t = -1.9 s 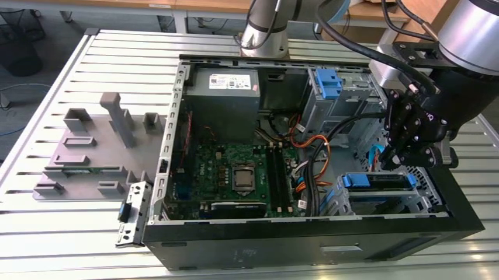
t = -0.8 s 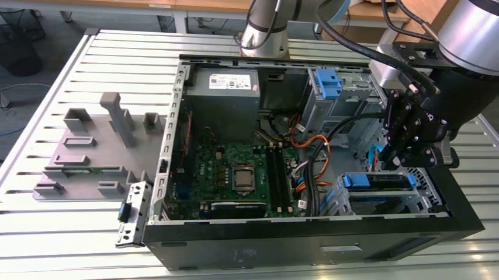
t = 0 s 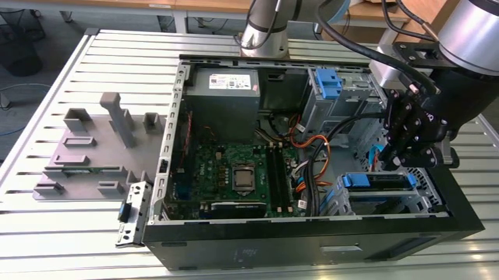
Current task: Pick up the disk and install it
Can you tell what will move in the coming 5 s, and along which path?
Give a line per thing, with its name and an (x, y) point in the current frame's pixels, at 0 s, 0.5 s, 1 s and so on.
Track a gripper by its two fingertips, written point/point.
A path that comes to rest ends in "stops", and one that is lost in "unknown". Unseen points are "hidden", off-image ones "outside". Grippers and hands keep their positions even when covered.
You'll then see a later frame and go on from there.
gripper: (387, 159)/(391, 167) (390, 159)/(393, 167) (394, 159)/(398, 166) (394, 159)/(398, 166) (394, 159)/(398, 166) (395, 159)/(399, 167) (399, 159)/(403, 167) (399, 159)/(403, 167) (400, 160)/(402, 165) stops

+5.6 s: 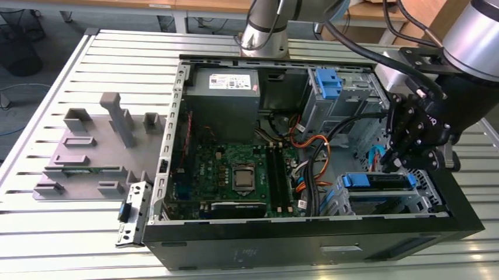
gripper: (389, 164)/(391, 167) (387, 166)/(389, 170) (387, 168)/(389, 172) (387, 169)/(388, 172) (386, 169)/(388, 173) (386, 170)/(388, 173) stops

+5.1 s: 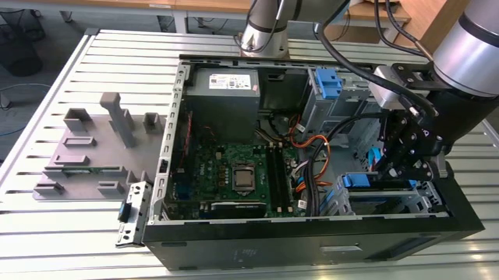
orange power cable with black connector: (379, 165) (379, 165) (379, 165) (379, 164) (380, 161) (382, 158) (384, 157) stops
gripper: (383, 169)/(387, 177) (383, 169)/(387, 177) (383, 170)/(387, 177) (384, 169)/(387, 177) (386, 166)/(390, 174) (389, 163)/(393, 171) (390, 161)/(395, 169) (393, 161)/(397, 169) stops

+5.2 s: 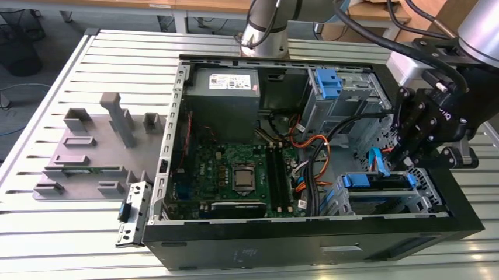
gripper: (396, 159)/(400, 167) (396, 159)/(400, 167) (398, 159)/(402, 167) (400, 159)/(404, 167) (402, 159)/(406, 167) (402, 159)/(406, 167) (402, 159)/(406, 167) (404, 159)/(408, 167) (407, 159)/(412, 167) stops

